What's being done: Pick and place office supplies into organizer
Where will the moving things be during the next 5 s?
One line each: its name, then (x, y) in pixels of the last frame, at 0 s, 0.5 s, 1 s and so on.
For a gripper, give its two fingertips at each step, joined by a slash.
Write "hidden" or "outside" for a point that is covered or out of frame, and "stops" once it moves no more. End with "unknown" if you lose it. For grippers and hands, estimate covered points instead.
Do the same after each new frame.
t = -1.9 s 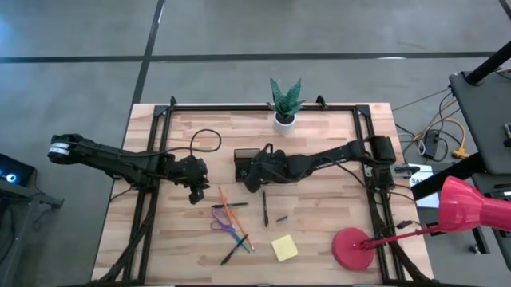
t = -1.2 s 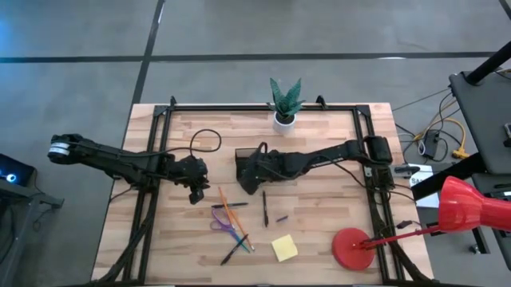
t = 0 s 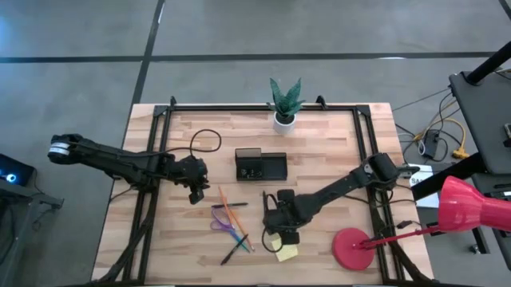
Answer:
yellow sticky note pad: (284, 248) (284, 248) (284, 248) (284, 248) (284, 248) (284, 248) (284, 248) (280, 249) (273, 251) (273, 217) (274, 173)
robot's left gripper: (209, 182)/(210, 186) (209, 182)/(210, 186) (209, 182)/(210, 186) (209, 182)/(210, 185) (209, 182)/(210, 185) (215, 194)/(215, 197) (237, 215)/(235, 220) (250, 238)/(248, 242) (255, 245)/(253, 249) (242, 208)/(240, 213) (220, 186)/(221, 191)
robot's right gripper: (283, 224)/(282, 214) (282, 219)/(281, 216) (256, 186)/(256, 185) (250, 173)/(251, 171) (257, 196)/(258, 188) (284, 254)/(290, 249) (289, 246)/(296, 245) (284, 253)/(291, 249) (277, 251)/(281, 249) (282, 205)/(282, 205) (280, 166)/(281, 166)

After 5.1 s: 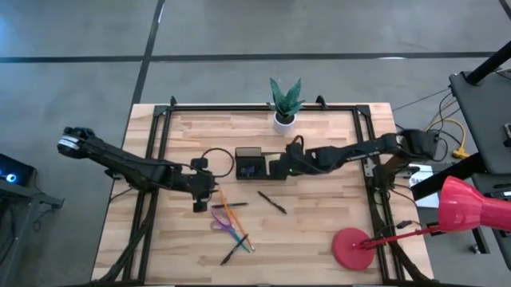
black pen: (272, 203) (272, 203) (272, 203) (272, 203) (272, 203) (272, 203) hidden hidden hidden hidden (263, 142)
robot's left gripper: (218, 186)/(218, 190) (215, 184)/(215, 189) (215, 184)/(215, 189) (217, 184)/(217, 189) (217, 186)/(217, 191) (217, 189)/(217, 193) (217, 188)/(217, 193) (217, 186)/(218, 191) (218, 186)/(218, 190) (214, 185)/(214, 189) (207, 175)/(208, 179)
robot's right gripper: (279, 166)/(280, 166) (280, 172)/(283, 171) (271, 197)/(273, 187) (273, 216)/(278, 208) (275, 212)/(281, 206) (271, 209)/(276, 202) (276, 206)/(277, 203) (260, 199)/(261, 198) (255, 165)/(255, 164) (269, 133)/(269, 133) (264, 141)/(263, 141)

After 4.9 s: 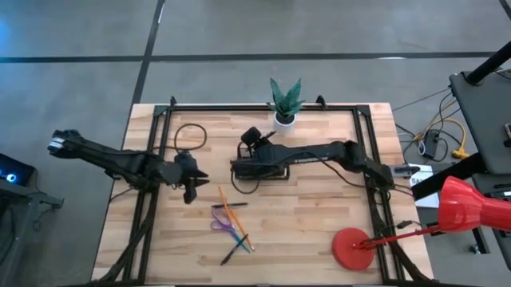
black pen: (263, 140) (265, 148) (266, 145) (267, 143) hidden (255, 155) stops
robot's left gripper: (208, 176)/(209, 181) (207, 174)/(209, 178) (211, 177)/(212, 181) (211, 177)/(212, 181) (210, 178)/(211, 182) (210, 185)/(210, 189) (207, 196)/(207, 200) (205, 201)/(204, 205) (201, 207)/(201, 211) stops
robot's right gripper: (264, 139)/(263, 138) (266, 149)/(266, 148) (267, 144)/(267, 144) (268, 147)/(268, 146) (258, 152)/(255, 148) (253, 182)/(252, 175) (257, 225)/(256, 218) (234, 213)/(234, 205) (221, 203)/(225, 197) (221, 199)/(226, 195) (231, 201)/(227, 196)

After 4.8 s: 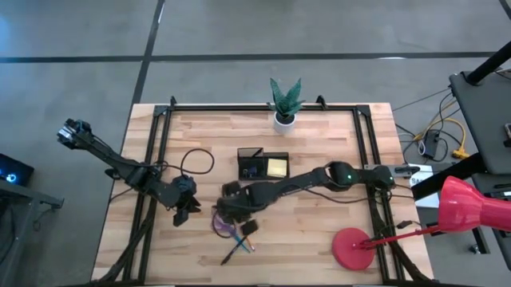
orange pencil: (227, 208) (227, 208) (227, 208) (227, 208) (227, 208) (227, 208) (232, 203) (247, 159) (252, 140) (251, 145) (251, 148)
robot's left gripper: (200, 207)/(200, 211) (198, 209)/(198, 213) (203, 198)/(202, 203) (218, 200)/(216, 203) (225, 200)/(222, 203) (228, 201)/(225, 204) (226, 202)/(226, 202) (249, 159)/(249, 159) (260, 144)/(260, 145) (250, 148)/(250, 149) (250, 151)/(250, 152)
robot's right gripper: (234, 211)/(232, 206) (229, 197)/(231, 191) (245, 205)/(247, 198) (263, 208)/(266, 202) (264, 214)/(268, 207) (264, 214)/(267, 207) (264, 213)/(267, 207) (270, 185)/(277, 182) (269, 178)/(275, 175) (272, 176)/(277, 173) (271, 172)/(276, 169)

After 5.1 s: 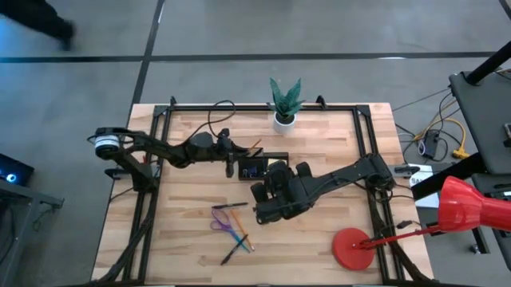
black pen: (230, 205) (230, 205) (230, 205) (230, 205) (230, 205) (229, 206) (226, 194) (229, 175) (232, 183) (233, 191) (233, 195)
robot's left gripper: (249, 150)/(249, 152) (231, 160)/(231, 167) (204, 200)/(204, 204) (205, 217)/(204, 222) (208, 212)/(208, 216) (209, 210)/(208, 215) (209, 209)/(209, 214) (199, 172)/(200, 177) (205, 178)/(205, 188) (218, 183)/(217, 194) (226, 188)/(225, 195)
robot's right gripper: (271, 172)/(276, 170) (274, 180)/(278, 177) (249, 217)/(251, 213) (243, 214)/(244, 205) (242, 211)/(243, 202) (244, 207)/(243, 203) (240, 206)/(240, 205) (242, 179)/(243, 178) (245, 193)/(245, 193) (246, 197)/(246, 197) (246, 198)/(246, 197)

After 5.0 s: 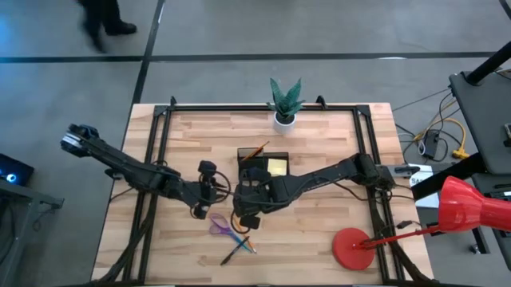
black pen: (233, 195) (230, 169) (233, 158) (242, 156) (242, 153) stops
black pen: (235, 250) (235, 250) (235, 250) (235, 250) (235, 250) (235, 250) (235, 250) (236, 249) (242, 245) (247, 241) (251, 238)
purple and blue scissors: (228, 232) (228, 232) (228, 232) (228, 232) (228, 232) (228, 232) (228, 232) (230, 231) (236, 229) (243, 226) (247, 224)
yellow pencil: (244, 233) (244, 233) (244, 233) (244, 233) (244, 233) (244, 233) (244, 233) (245, 232) (252, 226) (259, 220) (263, 216)
robot's left gripper: (226, 188)/(225, 195) (225, 179)/(224, 180) (231, 140)/(231, 141) (237, 149)/(236, 150) (240, 144)/(235, 149) (211, 172)/(212, 186) (200, 206)/(199, 218) (195, 221)/(193, 234) (190, 224)/(188, 237) (191, 219)/(189, 232) (193, 216)/(191, 229)
robot's right gripper: (246, 198)/(246, 197) (258, 202)/(260, 197) (286, 218)/(294, 211) (288, 219)/(296, 213) (287, 220)/(295, 213) (251, 223)/(256, 215) (243, 230)/(247, 222) (221, 229)/(224, 221) (217, 228)/(219, 219) (231, 221)/(232, 215) (231, 211)/(232, 208)

